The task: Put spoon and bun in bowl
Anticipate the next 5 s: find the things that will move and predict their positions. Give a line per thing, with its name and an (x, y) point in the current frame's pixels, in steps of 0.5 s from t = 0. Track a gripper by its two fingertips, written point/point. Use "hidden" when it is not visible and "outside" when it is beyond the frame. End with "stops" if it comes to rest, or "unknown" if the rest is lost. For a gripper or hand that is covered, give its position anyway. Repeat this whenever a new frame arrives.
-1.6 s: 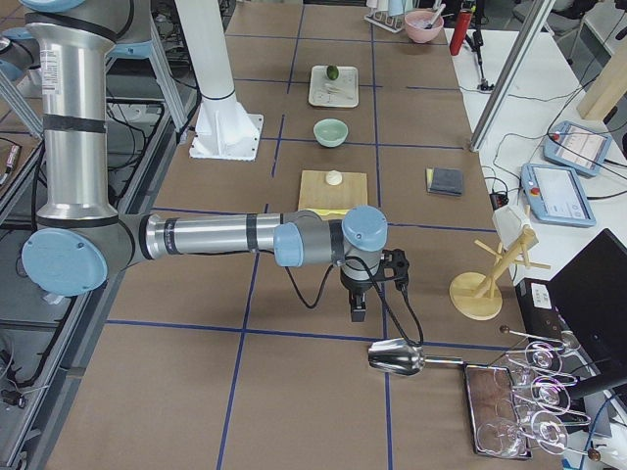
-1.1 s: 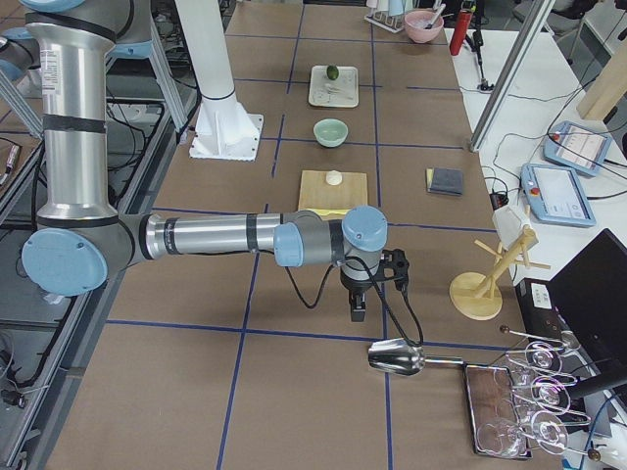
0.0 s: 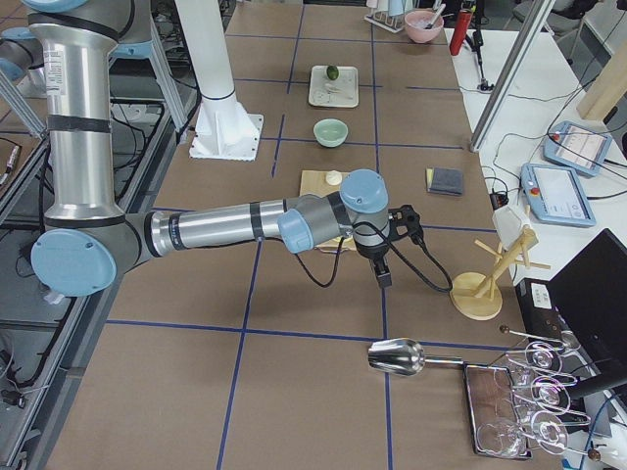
robot's left gripper: outside/(357, 0) outside/(365, 3) (384, 15)/(371, 22) (375, 49)/(363, 58) (356, 71)/(346, 80) (343, 87)/(333, 96) (343, 90)/(333, 99) (343, 92)/(334, 100) (342, 93)/(335, 99) (340, 96)/(338, 97) (347, 92)/(346, 93)
robot's right gripper: (372, 251)/(383, 282) (372, 252)/(383, 283) (369, 254)/(380, 285) (363, 258)/(373, 289) stops

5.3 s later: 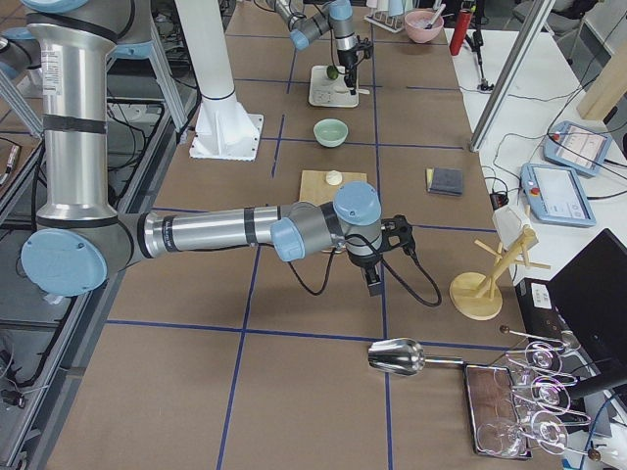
white spoon: (352, 90) (346, 108) (341, 125) (340, 129) (339, 129) (339, 129) hidden hidden hidden hidden hidden
robot's left gripper: (353, 95)/(352, 97) (344, 116)/(344, 118) (338, 123)/(339, 125) (342, 109)/(341, 119) (365, 71)/(357, 82) (384, 19)/(374, 30) outside outside stops
robot's right gripper: (365, 258)/(374, 289) (365, 258)/(374, 289) (365, 257)/(375, 289) (366, 253)/(377, 284) (370, 240)/(382, 270) (375, 204)/(387, 230) (373, 170)/(384, 193) (350, 156)/(356, 175) (336, 159)/(340, 175) (334, 165)/(338, 180) (333, 170)/(336, 183)

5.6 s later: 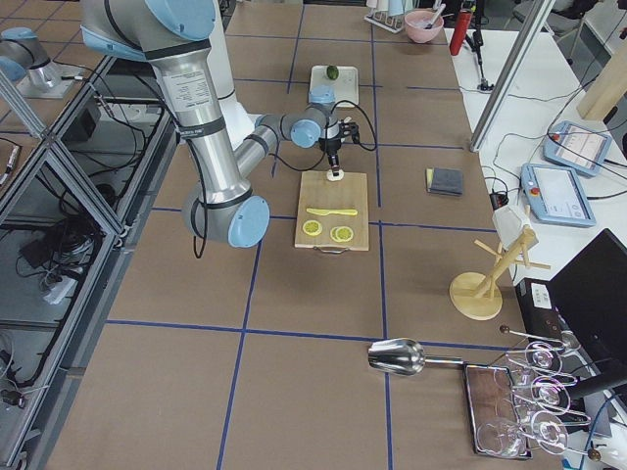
round white bun: (335, 174) (333, 158) (330, 143) (329, 132) (330, 136) stops
robot's right gripper: (336, 173)/(337, 176) (342, 139)/(343, 141) (332, 127)/(332, 129) (329, 131)/(329, 136) (329, 125)/(329, 137) (333, 115)/(334, 129) (366, 123)/(372, 139) (404, 182)/(420, 204) (389, 259)/(399, 290) (364, 292)/(368, 325) (359, 296)/(363, 330)

